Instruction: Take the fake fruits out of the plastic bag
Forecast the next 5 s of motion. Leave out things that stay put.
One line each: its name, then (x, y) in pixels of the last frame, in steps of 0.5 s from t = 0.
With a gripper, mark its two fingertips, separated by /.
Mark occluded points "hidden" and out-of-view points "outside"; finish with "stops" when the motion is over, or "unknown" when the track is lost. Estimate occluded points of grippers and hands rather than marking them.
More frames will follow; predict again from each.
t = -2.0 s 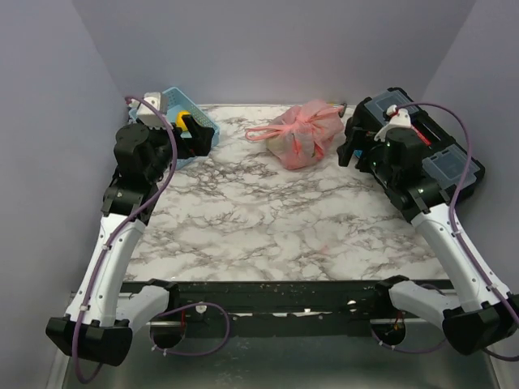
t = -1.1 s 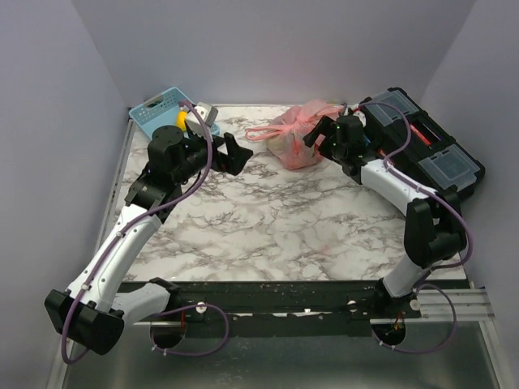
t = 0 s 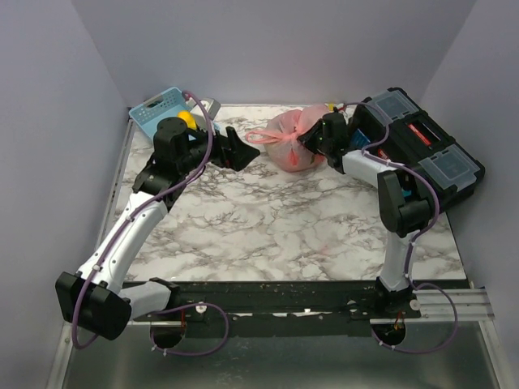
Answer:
pink plastic bag: (295, 139) (287, 166) (279, 209) (287, 227) (285, 227) (284, 226) (280, 223) (278, 218) stops
green fruit: hidden (264, 165) (254, 216) (263, 237) (263, 237) (262, 236) (260, 235) (260, 238) (262, 242) stops
robot's left gripper: (238, 142)/(259, 151) (241, 142)/(262, 149) (254, 154)/(274, 159) (286, 181)/(305, 195) (293, 203)/(307, 214) (298, 211)/(299, 212) (290, 200)/(290, 200) (263, 177)/(263, 177) (257, 170)/(257, 170) (263, 174)/(264, 174) (264, 175)/(264, 175)
robot's right gripper: (297, 140)/(299, 141) (284, 171)/(284, 171) (289, 229)/(289, 229) (302, 239)/(306, 240) (301, 238)/(310, 239) (296, 236)/(302, 236) (291, 234)/(295, 234) (297, 228)/(297, 228) (307, 229)/(311, 229) (287, 208)/(296, 205) (286, 222)/(296, 219)

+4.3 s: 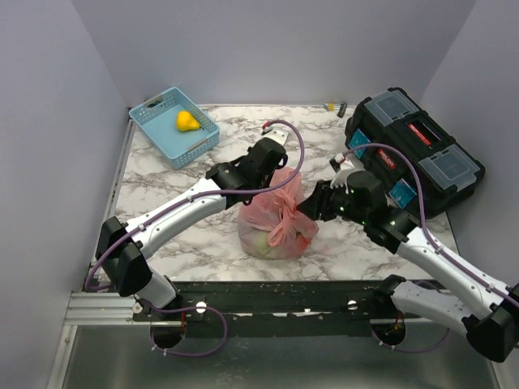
pink plastic bag: (277, 216) (278, 217) (278, 218) (278, 219) (279, 219) (279, 218) (279, 217) (277, 215) (268, 219) (263, 224) (261, 223)
green fruit: (263, 242) (264, 243) (265, 243) (266, 244) (264, 244) (264, 244) (264, 243) (268, 245) (271, 249) (279, 251) (288, 245)
robot's left gripper: (262, 173)/(262, 173) (264, 174)/(264, 175) (264, 175)/(264, 175) (264, 179)/(275, 184) (272, 215)/(293, 219) (287, 210)/(307, 200) (298, 202)/(298, 202) (265, 188)/(265, 188) (249, 200)/(249, 199) (225, 217)/(226, 216) (209, 190)/(233, 200)
robot's right gripper: (297, 207)/(305, 205) (283, 218)/(292, 215) (287, 220)/(297, 217) (296, 231)/(296, 231) (297, 231)/(297, 231) (298, 231)/(298, 231) (298, 234)/(298, 234) (303, 240)/(303, 240) (308, 238)/(308, 238) (306, 204)/(306, 204) (307, 199)/(307, 199)

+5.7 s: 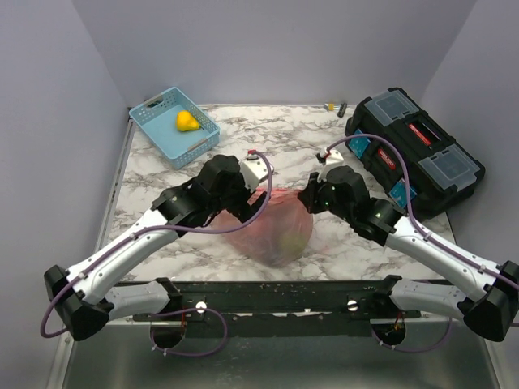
pink plastic bag: (266, 224) (267, 224) (270, 224) (264, 222) (263, 220) (264, 219) (265, 219) (263, 216) (262, 205) (264, 183) (261, 194)
green fruit: (292, 242) (292, 243) (294, 242) (293, 237) (293, 237) (294, 237) (294, 237) (293, 237) (290, 232) (307, 203) hidden
small yellow fruit: hidden hidden hidden hidden hidden hidden hidden (228, 241) (230, 238) (251, 212) hidden
robot's left gripper: (239, 183)/(259, 207) (241, 182)/(256, 199) (242, 184)/(242, 184) (241, 186)/(242, 186) (238, 189)/(238, 189) (237, 184)/(237, 185) (238, 185)/(238, 185) (228, 179)/(228, 180) (220, 176)/(221, 176) (231, 155)/(231, 155) (216, 214)/(235, 214)
robot's right gripper: (300, 194)/(300, 194) (301, 196)/(301, 196) (312, 194)/(314, 194) (294, 196)/(302, 195) (276, 187)/(295, 175) (273, 183)/(289, 173) (260, 184)/(276, 173) (296, 169)/(299, 169) (303, 154)/(303, 154) (305, 120)/(305, 120) (286, 192)/(286, 192)

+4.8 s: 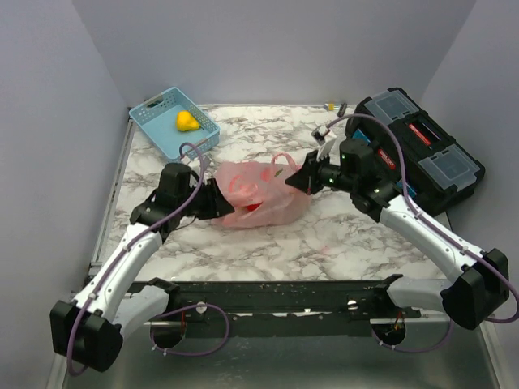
pink plastic bag: (261, 193) (261, 195) (261, 196) (263, 198) (269, 199) (275, 201) (284, 190) (295, 171) (301, 163) (295, 181) (295, 183)
red apple: (252, 206) hidden hidden hidden hidden (268, 213) hidden hidden hidden hidden hidden
green fruit: hidden hidden (293, 204) (294, 204) (298, 205) (302, 205) (310, 201) (321, 194) (327, 194) (321, 210) (319, 213)
robot's left gripper: (228, 209)/(234, 208) (213, 211)/(234, 216) (219, 224)/(249, 234) (225, 220)/(228, 220) (241, 225)/(242, 225) (267, 225)/(267, 226) (274, 225)/(274, 225) (258, 146)/(258, 146) (258, 121)/(258, 121) (226, 174)/(238, 173) (247, 207)/(266, 220)
robot's right gripper: (286, 180)/(286, 180) (287, 192)/(287, 192) (287, 193)/(287, 193) (294, 194)/(294, 194) (300, 193)/(319, 188) (316, 193)/(334, 196) (314, 196)/(315, 196) (324, 149)/(324, 149) (354, 127)/(354, 127) (327, 210)/(327, 210) (327, 207)/(335, 207)

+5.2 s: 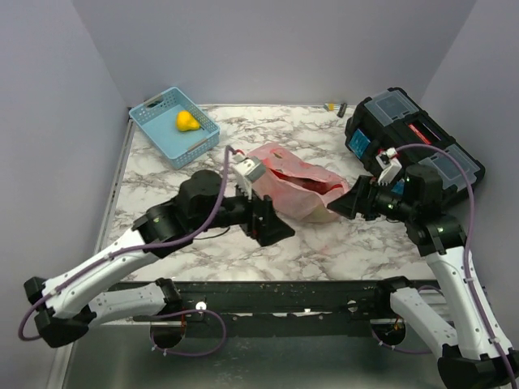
pink plastic bag: (295, 183) (295, 183) (297, 184) (304, 190) (298, 197) (296, 200) (293, 200) (296, 203) (295, 210) stops
red apple: hidden hidden hidden hidden (279, 197) (279, 201) (281, 200) hidden (285, 216) hidden (278, 212)
robot's left gripper: (276, 212)/(295, 230) (304, 185)/(323, 196) (301, 184)/(317, 192) (290, 178)/(304, 181) (268, 165)/(286, 167) (255, 192)/(277, 199) (281, 198)/(302, 212) (288, 216)/(305, 226) (270, 242)/(289, 251) (278, 206)/(300, 217) (270, 220)/(288, 228)
robot's right gripper: (329, 204)/(344, 204) (335, 195)/(355, 193) (325, 187)/(339, 187) (323, 216)/(323, 216) (323, 257)/(323, 257) (322, 242)/(332, 249) (330, 205)/(350, 217) (329, 206)/(341, 212) (328, 227)/(328, 227) stops

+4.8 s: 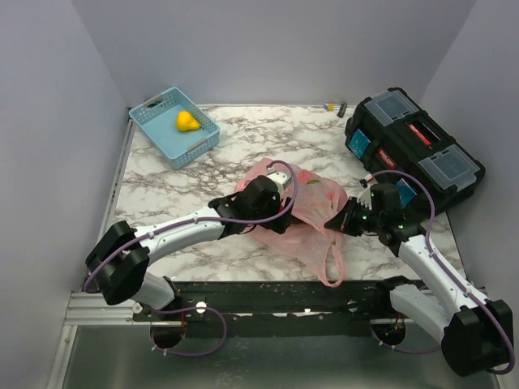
red apple: (280, 211) (276, 213) (274, 214) (272, 216) (297, 215) (290, 180) (219, 127) (203, 126) (202, 131) (204, 138) (198, 141)
yellow pear: (187, 122) (187, 122) (187, 122) (187, 122) (187, 122) (187, 122) hidden hidden hidden hidden (195, 128)
robot's left gripper: (272, 215)/(290, 224) (262, 207)/(284, 213) (268, 200)/(291, 204) (263, 209)/(283, 214) (292, 217)/(309, 224) (297, 166)/(319, 170) (202, 123)/(221, 113) (188, 120)/(207, 112) (192, 133)/(208, 123) (196, 146)/(211, 133) (189, 133)/(209, 117)

